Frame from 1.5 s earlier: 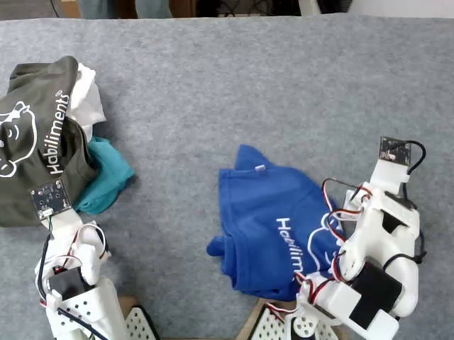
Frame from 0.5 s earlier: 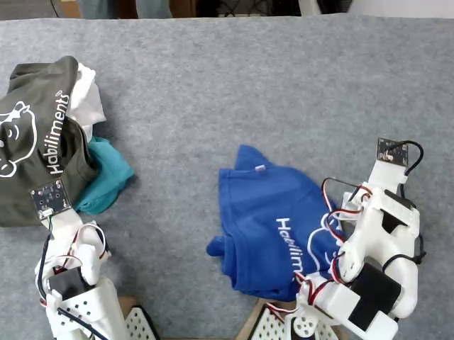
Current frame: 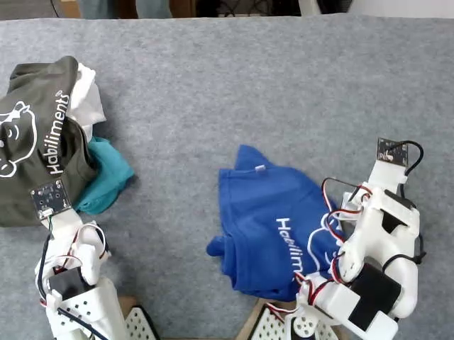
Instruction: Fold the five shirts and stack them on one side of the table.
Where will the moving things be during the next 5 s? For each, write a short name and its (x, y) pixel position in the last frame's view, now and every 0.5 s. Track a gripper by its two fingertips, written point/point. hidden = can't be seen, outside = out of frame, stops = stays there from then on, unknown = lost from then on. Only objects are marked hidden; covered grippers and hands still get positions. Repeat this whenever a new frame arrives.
left gripper: (80, 229)/(86, 227) (80, 229)/(86, 227) (80, 229)/(86, 227) (80, 229)/(86, 227) (80, 229)/(86, 227) (80, 229)/(86, 227) (80, 229)/(86, 227) (74, 221)/(80, 219) (58, 186)/(65, 184) (83, 164)/(90, 165) (135, 156)/(141, 160)
right gripper: (350, 216)/(357, 218) (350, 216)/(357, 218) (350, 216)/(357, 218) (350, 216)/(357, 218) (338, 212)/(345, 214) (327, 207)/(340, 208) (305, 195)/(329, 195) (291, 202)/(311, 199) (291, 210)/(298, 209) (291, 218)/(297, 218) (291, 223)/(297, 223)

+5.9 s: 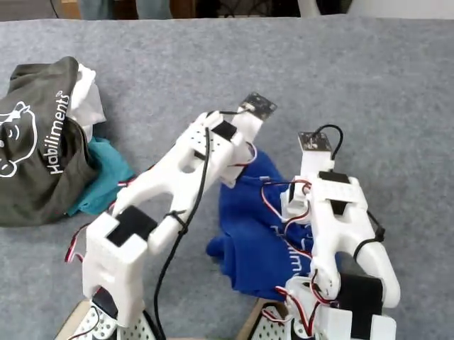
blue printed T-shirt: (275, 231) (275, 231) (275, 231) (275, 231) (273, 230) (247, 217) (203, 214) (167, 232) (151, 242) (168, 247) (200, 250)
left gripper: (230, 159)/(238, 164) (211, 167)/(235, 175) (211, 169)/(238, 174) (220, 173)/(233, 176) (218, 175)/(224, 176) (167, 151)/(174, 153) (87, 166)/(93, 169) (23, 227)/(30, 227) (6, 237)/(13, 237) (16, 244)/(22, 244) (68, 233)/(75, 235)
right gripper: (292, 224)/(299, 224) (292, 224)/(299, 224) (292, 224)/(299, 224) (292, 224)/(299, 224) (292, 223)/(299, 223) (302, 199)/(308, 199) (289, 183)/(297, 183) (219, 193)/(236, 186) (189, 210)/(204, 199) (228, 216)/(235, 213) (290, 230)/(296, 227)

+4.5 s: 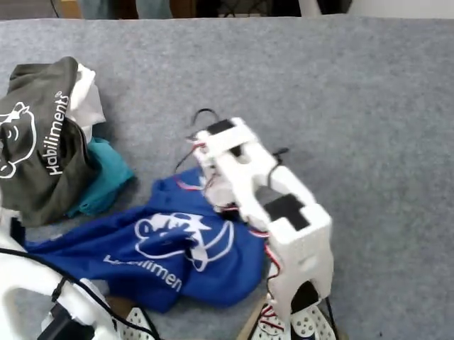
blue printed T-shirt: (168, 247) (200, 250) (216, 252) (210, 251) (203, 248) (202, 246) (202, 247) (204, 239) (201, 236) (193, 237) (190, 238)
left gripper: (16, 244)/(22, 244) (68, 233)/(75, 235) (89, 234)/(95, 237) (87, 215)/(93, 217) (85, 196)/(92, 198) (85, 197)/(92, 198) (85, 197)/(92, 198) (85, 197)/(92, 198) (80, 198)/(87, 200) (60, 206)/(66, 208) (57, 215)/(64, 217)
right gripper: (228, 216)/(235, 213) (290, 230)/(296, 227) (328, 232)/(339, 230) (302, 205)/(323, 201) (270, 186)/(297, 180) (249, 191)/(277, 182) (250, 195)/(259, 193) (243, 157)/(251, 156) (241, 143)/(260, 139) (246, 142)/(268, 137) (241, 138)/(262, 132)

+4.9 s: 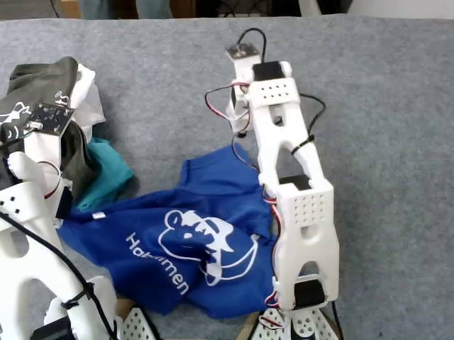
blue printed T-shirt: (190, 238) (190, 238) (190, 239) (204, 220) (239, 174) (273, 127) (261, 183) (235, 194) (212, 179) (214, 184) (216, 186)
left gripper: (57, 215)/(64, 217) (57, 215)/(64, 217) (57, 215)/(64, 217) (52, 195)/(59, 197) (37, 145)/(46, 146) (23, 95)/(34, 96) (24, 137)/(36, 136) (71, 108)/(80, 108) (101, 71)/(109, 71) (118, 140)/(124, 142) (122, 178)/(128, 181)
right gripper: (241, 137)/(264, 131) (238, 143)/(255, 138) (235, 149)/(246, 145) (269, 131)/(276, 129) (357, 77)/(365, 78) (445, 23)/(453, 27) outside (380, 34)/(419, 34) (338, 59)/(370, 64) (268, 136)/(294, 125) (271, 153)/(280, 149)

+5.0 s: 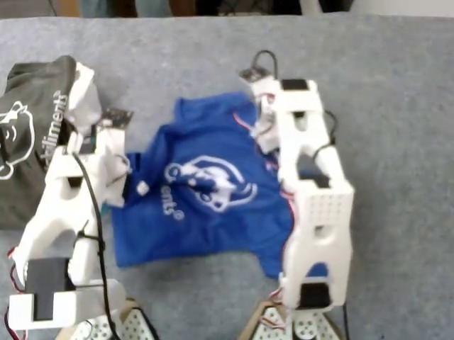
blue printed T-shirt: (216, 186) (225, 206) (228, 216) (228, 216) (228, 216) (229, 217) (229, 217) (229, 217) (229, 217) (226, 190) (247, 159)
left gripper: (122, 178)/(128, 181) (111, 204)/(117, 207) (94, 219)/(99, 223) (94, 219)/(99, 223) (94, 222)/(100, 226) (95, 224)/(100, 229) (95, 227)/(101, 231) (95, 226)/(101, 230) (95, 225)/(101, 229) (84, 180)/(91, 182) (70, 123)/(80, 124)
right gripper: (271, 153)/(280, 149) (301, 208)/(308, 204) (312, 224)/(319, 220) (314, 191)/(331, 180) (288, 174)/(306, 163) (262, 157)/(281, 146) (241, 143)/(260, 133) (242, 145)/(256, 138) (244, 146)/(251, 142) (283, 88)/(291, 86) (379, 54)/(398, 56)

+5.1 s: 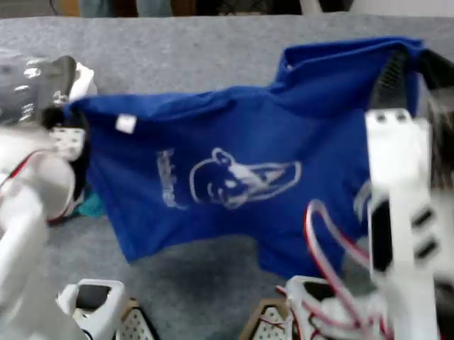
blue printed T-shirt: (252, 153) (273, 186) (277, 193) (281, 185) (282, 152) (270, 194) (267, 170) (256, 142) (260, 133) (261, 133) (286, 142)
left gripper: (67, 112)/(78, 112) (40, 147)/(52, 144) (53, 149)/(65, 147) (60, 140)/(72, 138) (39, 118)/(53, 120) (31, 157)/(46, 156) (77, 115)/(90, 114) (125, 70)/(134, 70) (146, 56)/(153, 57) (145, 56)/(153, 57) (115, 85)/(126, 87)
right gripper: (401, 50)/(423, 52) outside outside outside outside outside outside (381, 33)/(390, 34) (389, 22)/(398, 24) (404, 27)/(414, 30) outside

